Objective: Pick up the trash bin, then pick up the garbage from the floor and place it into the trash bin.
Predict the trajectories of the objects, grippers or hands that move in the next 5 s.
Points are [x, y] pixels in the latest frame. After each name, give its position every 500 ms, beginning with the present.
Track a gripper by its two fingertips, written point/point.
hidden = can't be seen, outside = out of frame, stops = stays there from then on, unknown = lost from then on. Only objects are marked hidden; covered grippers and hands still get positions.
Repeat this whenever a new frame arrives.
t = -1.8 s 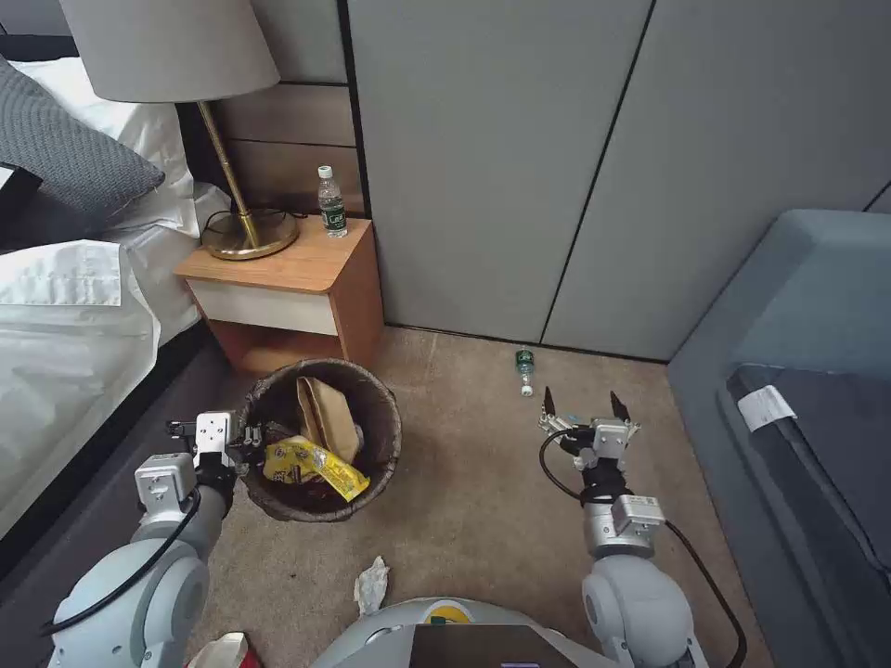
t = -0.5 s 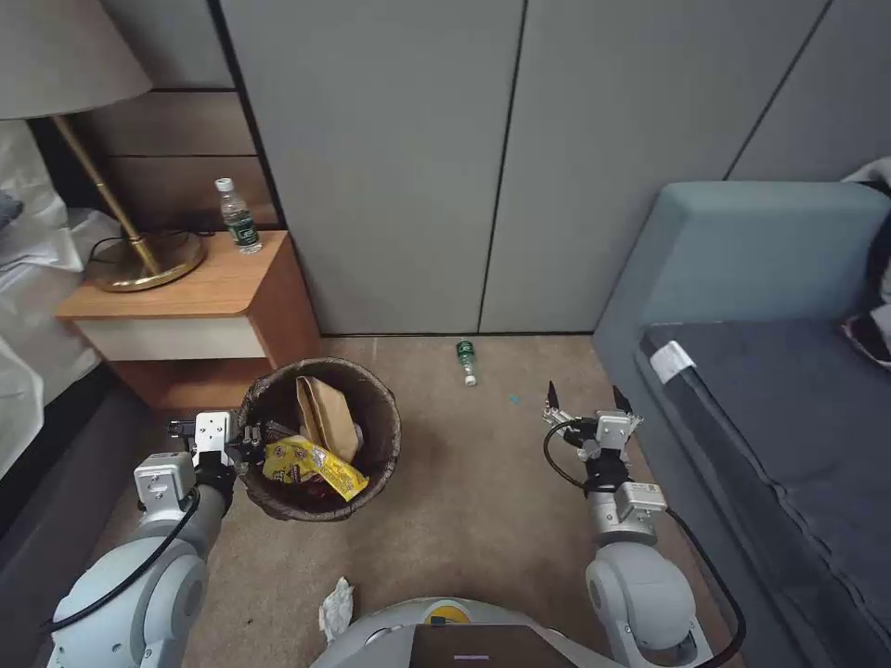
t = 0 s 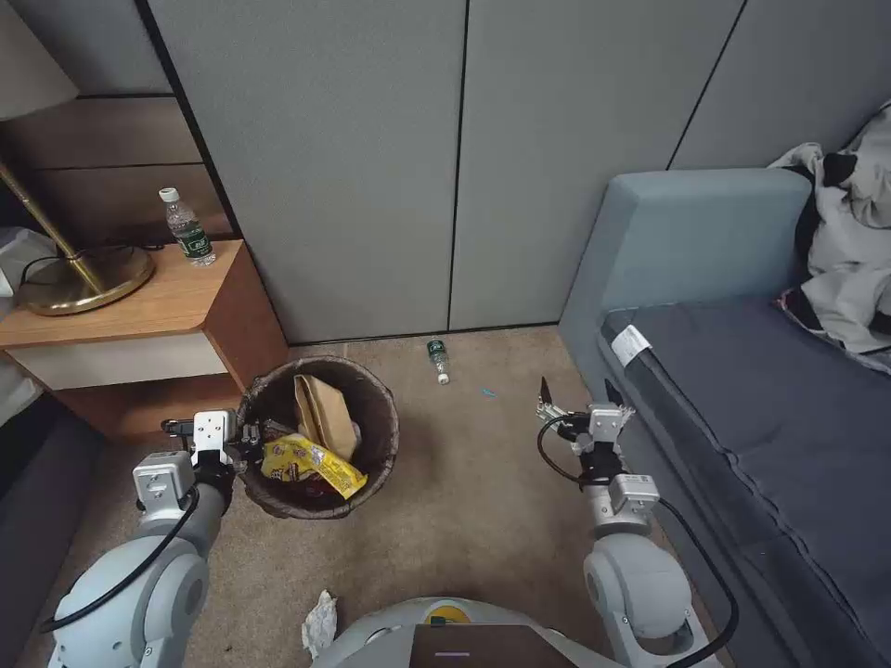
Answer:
clear plastic bottle with green label: [439, 359] [437, 359] [437, 365] [439, 381] [440, 398] [440, 413] stops
robot's left gripper: [255, 405]/[257, 405] [252, 406]/[254, 406] [249, 407]/[251, 407] [249, 407]/[252, 407] [250, 407]/[252, 407] [250, 406]/[253, 406] [246, 406]/[249, 406] stops
robot's right gripper: [604, 383]/[544, 380] [593, 379]/[535, 379] [591, 379]/[532, 379] [590, 379]/[532, 379] [589, 378]/[531, 379] [587, 378]/[529, 379] [548, 361]/[497, 367] [488, 366]/[446, 378] [466, 387]/[429, 400] [462, 396]/[427, 408] [454, 396]/[419, 405]

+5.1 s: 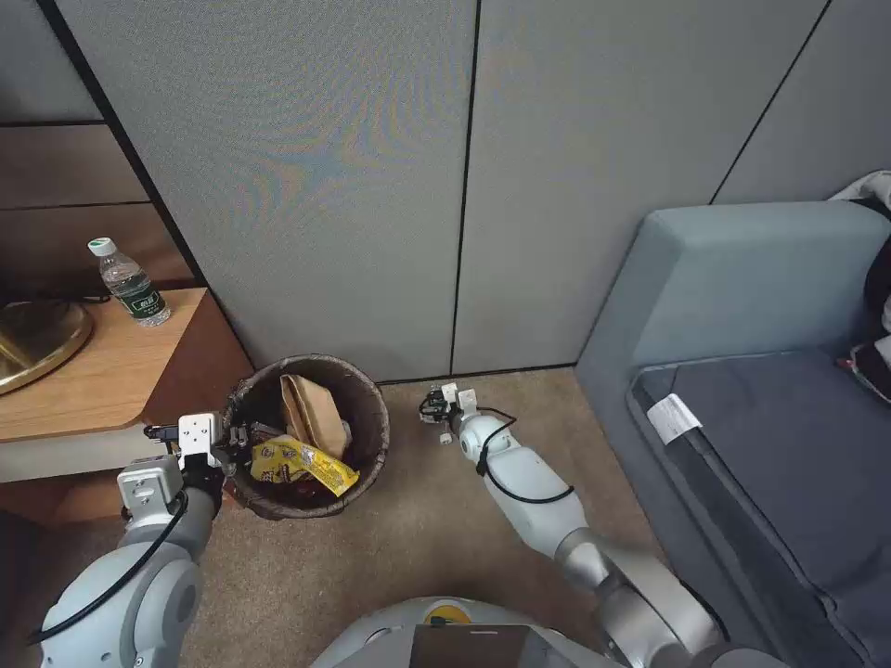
clear plastic bottle with green label: [440, 413] [440, 413] [439, 413] [443, 411] [449, 402] [447, 364] [445, 326] [366, 336] [324, 368] [316, 390] [313, 406]
robot's right gripper: [451, 398]/[417, 407] [448, 406]/[414, 415] [446, 411]/[421, 416] [439, 414]/[429, 416] [453, 394]/[443, 396] [464, 353]/[453, 356] [448, 323]/[436, 331] [379, 328]/[366, 343] [331, 376]/[319, 392] [331, 392]/[316, 414] [341, 385]/[302, 438]

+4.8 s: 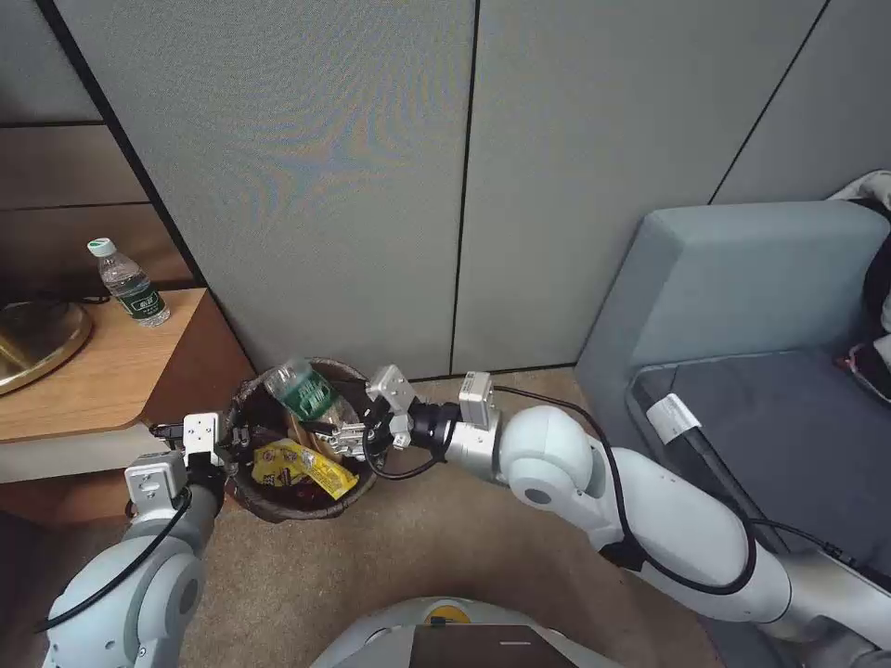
clear plastic bottle with green label: [312, 399] [315, 417] [317, 434] [318, 444] stops
robot's right gripper: [335, 390]/[306, 431] [347, 379]/[305, 434] [384, 334]/[338, 376] [469, 322]/[418, 346] [545, 356]/[488, 366] [558, 365]/[500, 372] [558, 363]/[500, 369] [554, 362]/[497, 370] [552, 363]/[496, 371] [552, 363]/[496, 370] [550, 355]/[495, 362]

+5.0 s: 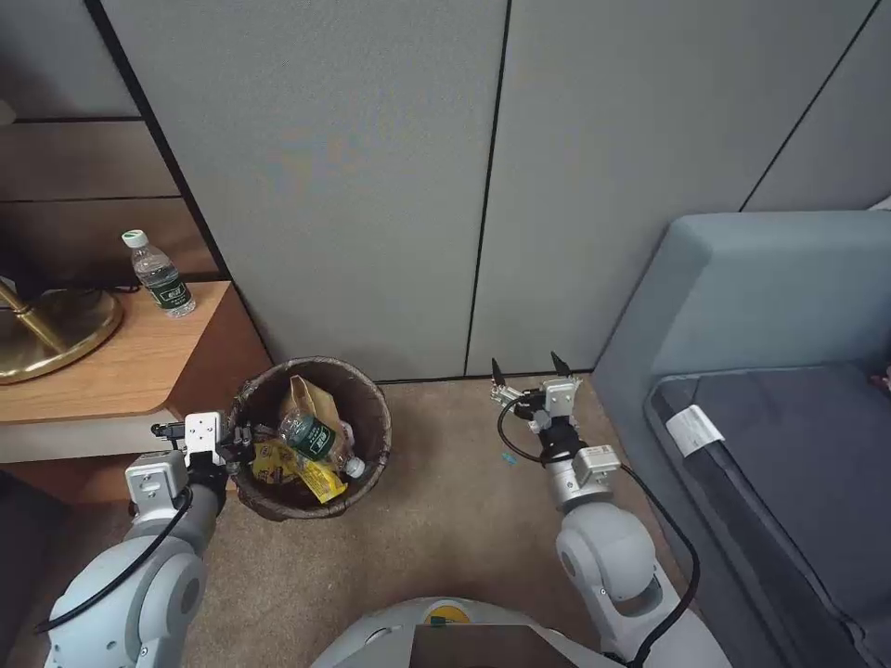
brown round trash bin: [310, 438] [310, 438] [310, 437] [312, 443] [317, 459] [317, 468] [316, 477] stops
clear plastic bottle with green label: [319, 441] [320, 441] [321, 440] [323, 446] [327, 461] [326, 470] [325, 479] stops
robot's left gripper: [245, 409]/[247, 408] [243, 409]/[245, 408] [243, 408]/[245, 407] [249, 415]/[252, 414] [252, 432]/[255, 432] [250, 453]/[253, 453] stops

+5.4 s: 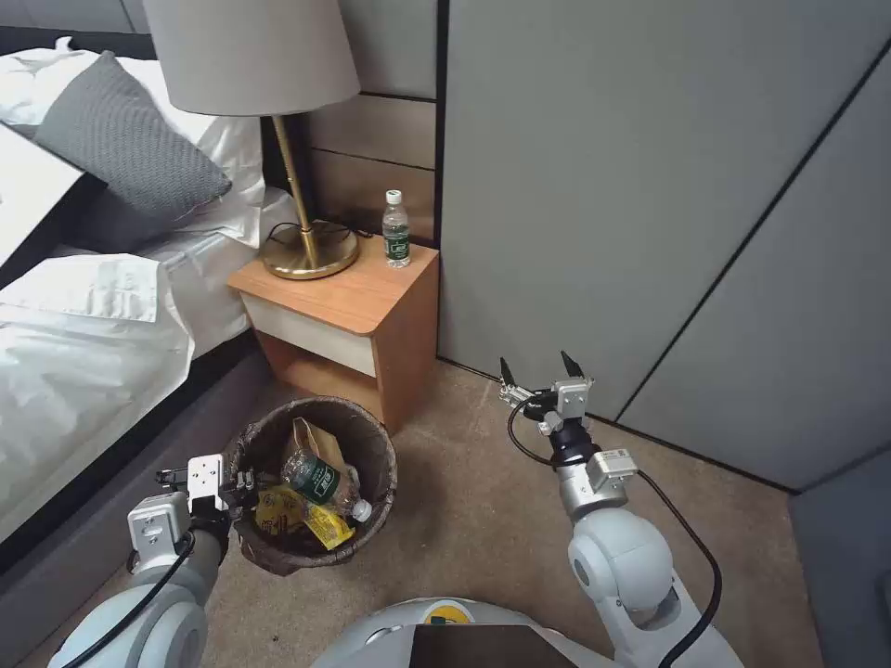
robot's right gripper: [561, 356]/[503, 361] [561, 361]/[503, 367] [564, 370]/[505, 376] [564, 375]/[504, 381] [555, 380]/[496, 387] [549, 382]/[490, 391] stops

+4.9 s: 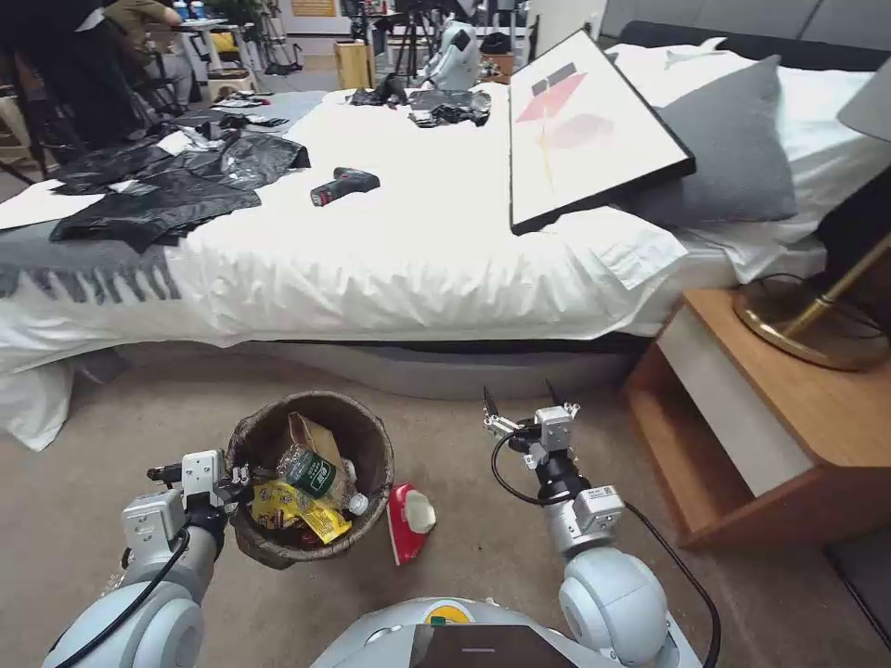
brown round trash bin: [310, 477] [310, 476] [309, 474] [306, 471] [303, 466] stops
robot's left gripper: [243, 450]/[246, 450] [242, 450]/[245, 449] [242, 448]/[245, 448] [237, 444]/[240, 444] [235, 439]/[238, 439] stops
robot's right gripper: [544, 382]/[486, 391] [546, 382]/[488, 391] [548, 384]/[490, 392] [551, 388]/[494, 397] [567, 402]/[512, 410] [552, 432]/[502, 441] [517, 454]/[472, 464] [502, 479]/[458, 489] [500, 496]/[458, 501] [497, 500]/[458, 509] [516, 491]/[478, 503]

